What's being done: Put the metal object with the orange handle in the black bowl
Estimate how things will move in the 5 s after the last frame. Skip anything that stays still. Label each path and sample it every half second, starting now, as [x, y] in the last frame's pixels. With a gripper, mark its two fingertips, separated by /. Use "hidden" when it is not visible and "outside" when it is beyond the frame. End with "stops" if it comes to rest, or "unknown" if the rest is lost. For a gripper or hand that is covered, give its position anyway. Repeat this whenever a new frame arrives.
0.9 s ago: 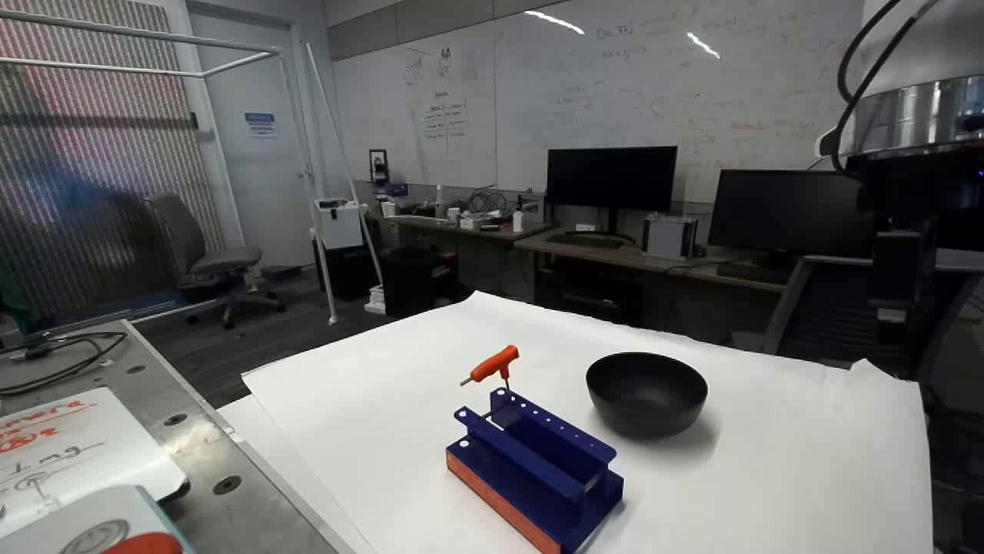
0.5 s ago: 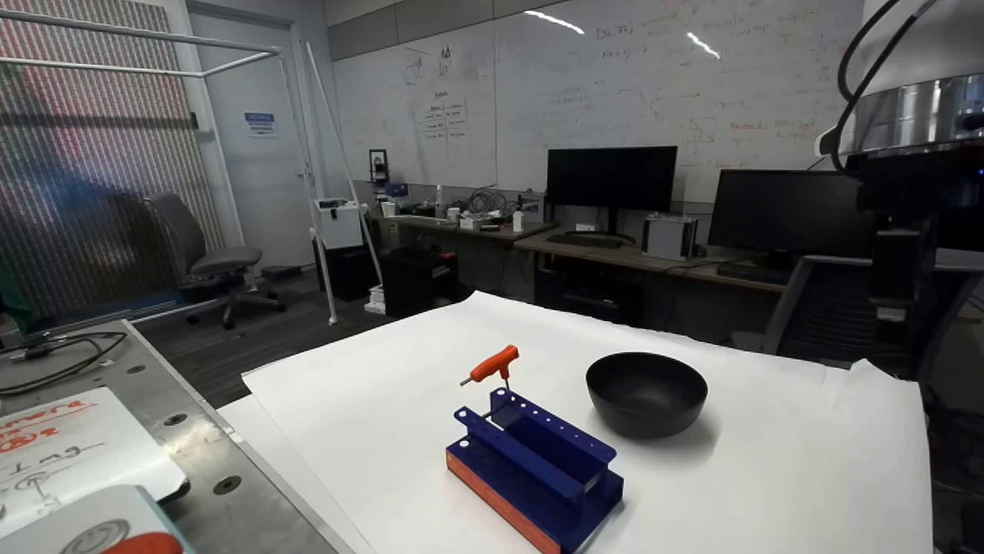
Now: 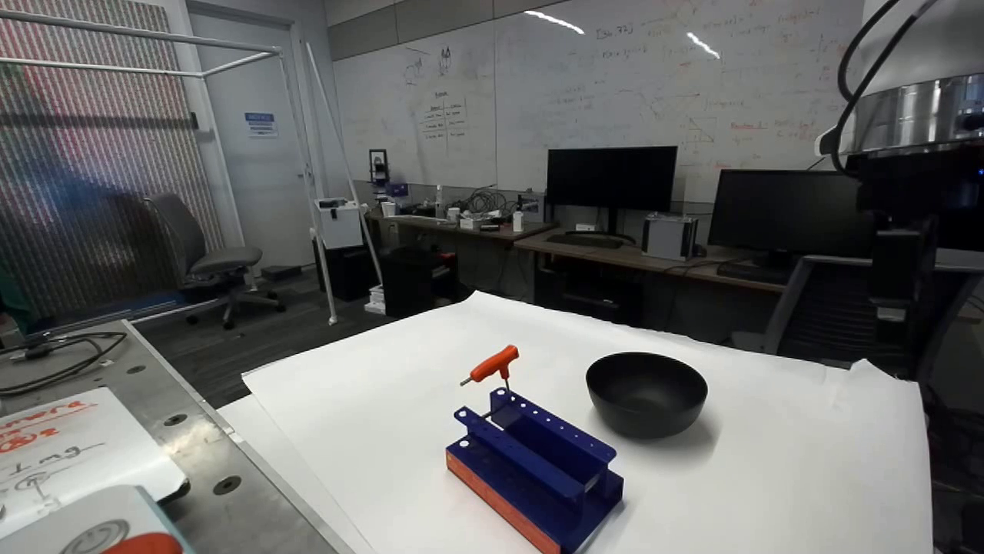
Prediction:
gripper: [903, 320]/[891, 345] [903, 320]/[891, 345] [903, 320]/[891, 345] [903, 321]/[891, 346] [820, 326]/[805, 355] [671, 333]/[643, 361] [593, 347]/[563, 384] [552, 362]/[524, 407] [545, 361]/[515, 406] [505, 324]/[484, 363] [501, 338]/[499, 378]

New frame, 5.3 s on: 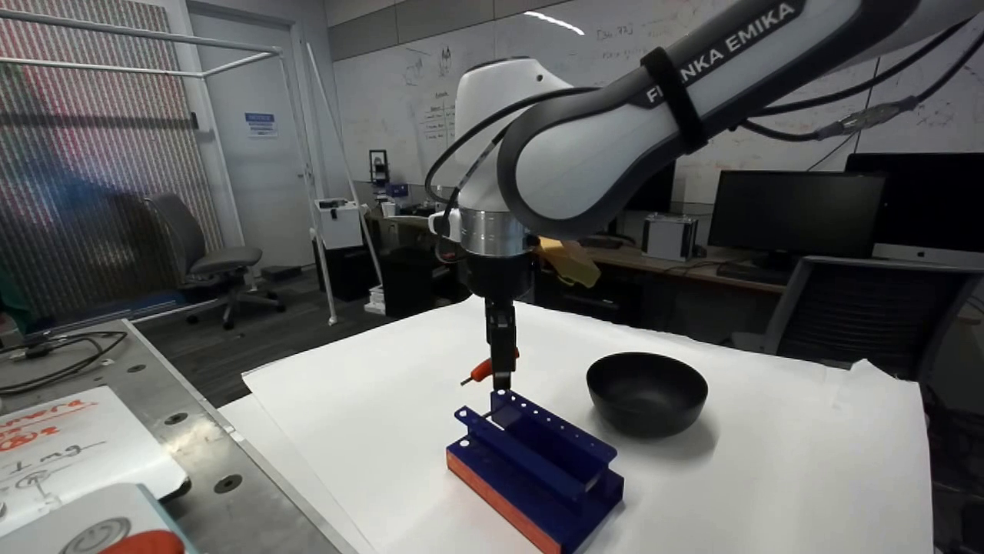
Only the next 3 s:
orange-handled hex key: [497, 372] [497, 369] [518, 328] [545, 278] [564, 269] [571, 322] [578, 374]
gripper: [497, 349]/[501, 387] [496, 367]/[498, 382] [494, 349]/[496, 358] [511, 264]/[512, 272] [603, 271]/[604, 280] [626, 352]/[627, 362] [614, 371]/[614, 384]

